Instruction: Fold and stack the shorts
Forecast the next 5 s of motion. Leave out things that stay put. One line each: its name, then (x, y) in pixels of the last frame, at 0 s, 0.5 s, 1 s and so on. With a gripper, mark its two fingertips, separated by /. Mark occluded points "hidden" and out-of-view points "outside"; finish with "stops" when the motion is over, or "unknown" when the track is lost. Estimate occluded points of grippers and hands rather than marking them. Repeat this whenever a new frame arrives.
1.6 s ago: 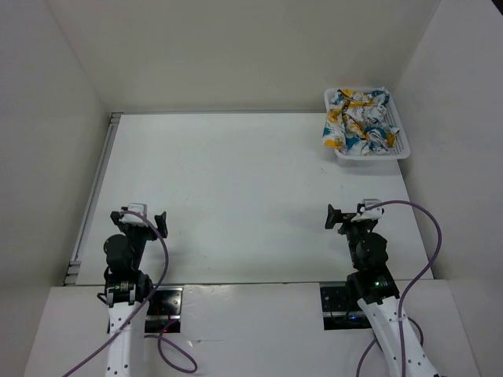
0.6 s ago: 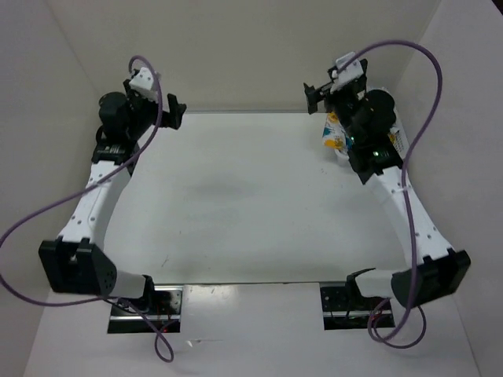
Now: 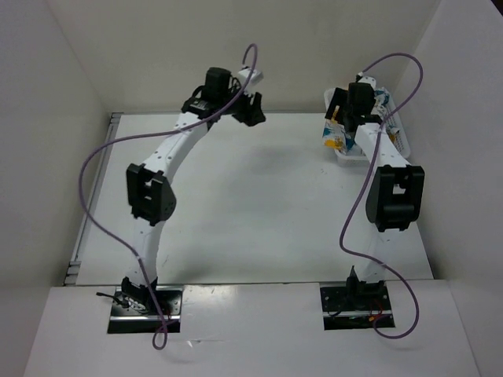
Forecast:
robot's left gripper: (254, 112)/(265, 119) (310, 136)/(320, 152) (282, 127)/(296, 140) (245, 104)/(265, 114) (234, 104)/(255, 113) (236, 104)/(256, 113) (239, 103)/(259, 112) stops
robot's right gripper: (333, 112)/(354, 119) (363, 118)/(383, 126) (330, 129)/(354, 128) (319, 134)/(342, 126) (324, 141)/(339, 135) (335, 134)/(336, 134) (335, 131)/(336, 130) (333, 136)/(335, 136) (324, 139)/(336, 137) (326, 138)/(338, 136) (330, 133)/(338, 131)

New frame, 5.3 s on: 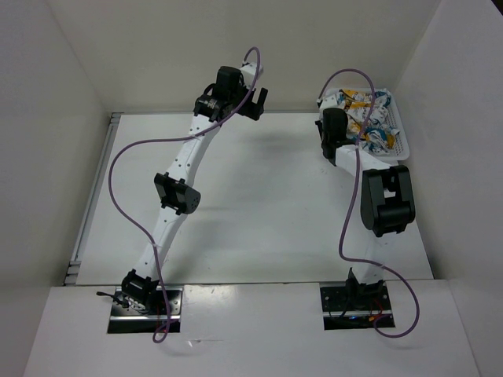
patterned shorts: (362, 123) (366, 122) (372, 120) (372, 111) (297, 145) (231, 183) (231, 190) (231, 195) (231, 196) (243, 201) (249, 216)
robot's left gripper: (242, 101)/(263, 111) (242, 100)/(263, 110) (242, 85)/(263, 96) (233, 60)/(258, 73) (195, 33)/(227, 48) (152, 46)/(186, 53) (187, 113)/(210, 119) (214, 143)/(234, 149) (222, 151)/(227, 153) (256, 146)/(256, 146) (203, 194)/(207, 197)
robot's right gripper: (333, 132)/(334, 132) (351, 113)/(351, 113) (395, 63)/(395, 63) outside outside (214, 97)/(236, 89) (260, 167)/(279, 157) (272, 198)/(287, 184) (276, 203)/(291, 189) (291, 187)/(308, 178) (301, 161)/(322, 157)

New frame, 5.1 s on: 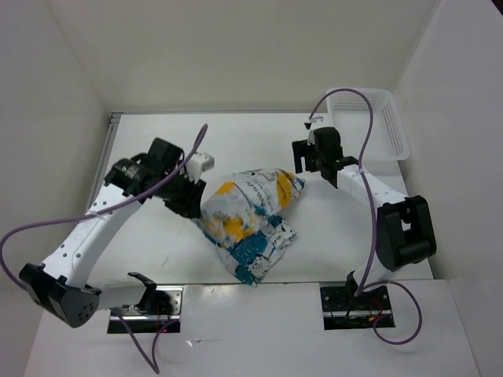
patterned shorts: (250, 218) (244, 224) (244, 224) (245, 223) (246, 222) (249, 221) (251, 210) (244, 78) (243, 110) (237, 174) (234, 171)
robot's left gripper: (193, 209)/(200, 214) (176, 214)/(196, 225) (190, 239)/(206, 259) (198, 247)/(212, 267) (206, 251)/(218, 273) (208, 260)/(212, 268) (209, 246)/(209, 246) (155, 51)/(155, 51) (177, 145)/(177, 145) (165, 202)/(165, 202) (180, 142)/(180, 142)
robot's right gripper: (297, 163)/(318, 159) (295, 182)/(315, 175) (294, 185)/(311, 188) (291, 182)/(307, 187) (292, 180)/(308, 186) (297, 181)/(309, 184) (302, 182)/(302, 182) (316, 31)/(316, 31) (304, 140)/(304, 140) (303, 207)/(303, 207) (307, 184)/(307, 184)

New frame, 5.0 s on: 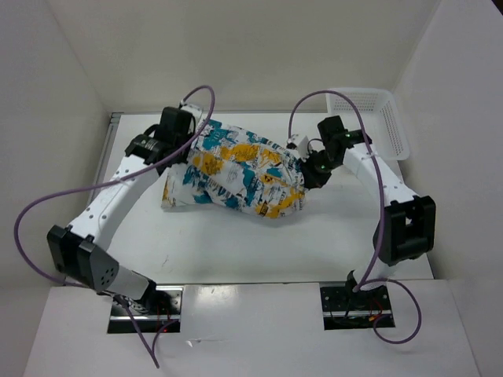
patterned shorts: (234, 172) (234, 163) (235, 157) (236, 156) (236, 156) (236, 156) (236, 156) (239, 165) (243, 173) (246, 177) (245, 180)
robot's left gripper: (177, 152)/(177, 152) (188, 119)/(188, 119) (194, 112)/(194, 112) (175, 114)/(198, 120) (167, 138)/(189, 142) (167, 125)/(190, 128) (175, 167)/(198, 173) (174, 176)/(196, 182) (178, 179)/(199, 183) (194, 188)/(199, 189) (196, 193)/(196, 193)
robot's right gripper: (306, 188)/(306, 188) (306, 163)/(306, 163) (308, 151)/(322, 146) (304, 145)/(325, 138) (296, 180)/(314, 177) (291, 185)/(307, 185) (298, 184)/(298, 184) (303, 195)/(303, 195) (310, 205)/(310, 205) (313, 206)/(313, 206) (314, 206)/(314, 206)

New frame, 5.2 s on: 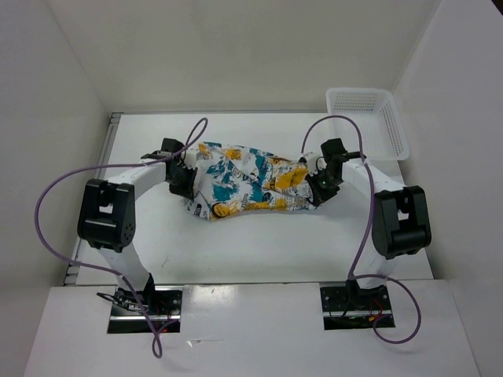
patterned shorts: (244, 181) (241, 188) (242, 199) (244, 202) (246, 202) (247, 199) (245, 196) (243, 197) (239, 200) stops
robot's left gripper: (192, 197)/(192, 197) (184, 203)/(184, 203) (171, 190)/(193, 196) (217, 180)/(235, 191) (235, 172)/(252, 183) (251, 166)/(267, 177) (244, 164)/(261, 175) (192, 166)/(209, 171) (213, 178)/(215, 178) (208, 178)/(215, 180) (191, 153)/(208, 158)
robot's right gripper: (316, 204)/(316, 204) (316, 204)/(316, 204) (319, 210)/(319, 210) (323, 209)/(323, 209) (323, 201)/(323, 201) (299, 162)/(299, 162) (278, 165)/(278, 165) (271, 168)/(271, 168) (231, 176)/(231, 176) (206, 189)/(211, 165) (238, 200)/(244, 184)

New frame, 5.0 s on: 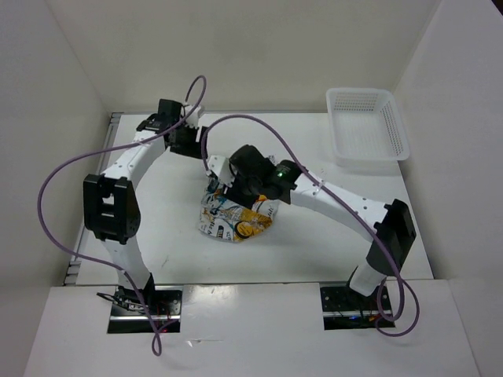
robot's left gripper: (191, 153)/(208, 157) (218, 174)/(234, 180) (228, 180)/(229, 181) (221, 173)/(221, 173) (212, 176)/(216, 178) (208, 178)/(218, 182) (207, 184)/(219, 188) (205, 185)/(219, 189) (200, 178)/(220, 185) (137, 157)/(162, 156) (110, 186)/(133, 178)
robot's right gripper: (238, 200)/(244, 184) (257, 225)/(262, 211) (266, 226)/(270, 215) (274, 223)/(274, 223) (274, 233)/(277, 219) (267, 226)/(273, 207) (269, 216)/(276, 208) (268, 230)/(270, 227) (272, 222)/(275, 214) (322, 150)/(338, 140) (356, 165)/(374, 161)

